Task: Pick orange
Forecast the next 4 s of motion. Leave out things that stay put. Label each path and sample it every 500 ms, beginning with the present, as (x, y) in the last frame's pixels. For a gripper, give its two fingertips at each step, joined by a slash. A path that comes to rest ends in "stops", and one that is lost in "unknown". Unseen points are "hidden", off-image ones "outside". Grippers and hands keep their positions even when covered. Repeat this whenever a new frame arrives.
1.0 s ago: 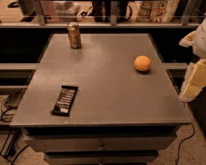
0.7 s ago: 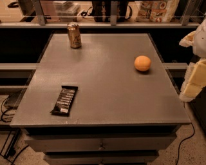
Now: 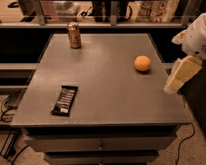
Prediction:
orange: (143, 63) (143, 63) (143, 63) (143, 63) (143, 63) (143, 63) (144, 63) (146, 59) (147, 50)
robot gripper with yellow fingers: (168, 91)/(169, 81) (155, 86)/(156, 77) (154, 87)/(155, 78) (141, 82)/(143, 73) (132, 76)/(136, 67) (131, 72)/(136, 63) (133, 68)/(138, 59) (136, 62)/(141, 54) (137, 53)/(141, 45)

